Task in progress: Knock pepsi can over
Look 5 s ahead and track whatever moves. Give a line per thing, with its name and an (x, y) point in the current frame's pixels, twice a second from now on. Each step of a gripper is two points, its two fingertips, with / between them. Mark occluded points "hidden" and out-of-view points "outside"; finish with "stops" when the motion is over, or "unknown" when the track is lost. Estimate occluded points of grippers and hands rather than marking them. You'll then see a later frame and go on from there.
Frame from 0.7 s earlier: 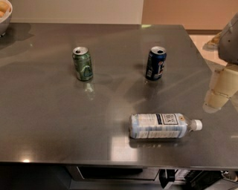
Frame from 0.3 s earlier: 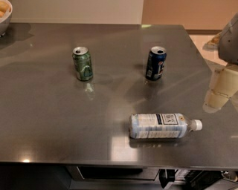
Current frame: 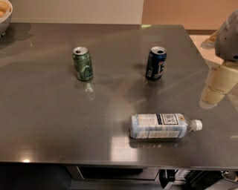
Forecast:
blue Pepsi can: (156, 63) (156, 63) (156, 63) (156, 63) (156, 63) (156, 63) (156, 63) (156, 61) (156, 59) (161, 53) (164, 56)
robot gripper: (206, 106)/(202, 45) (194, 93)/(196, 40) (181, 82)/(188, 37) (170, 73)/(181, 36) (163, 70)/(175, 39) (158, 69)/(168, 43) (154, 68)/(162, 47) (154, 64)/(160, 49) (155, 60)/(158, 51) (159, 55)/(162, 46) (162, 58)/(164, 48)

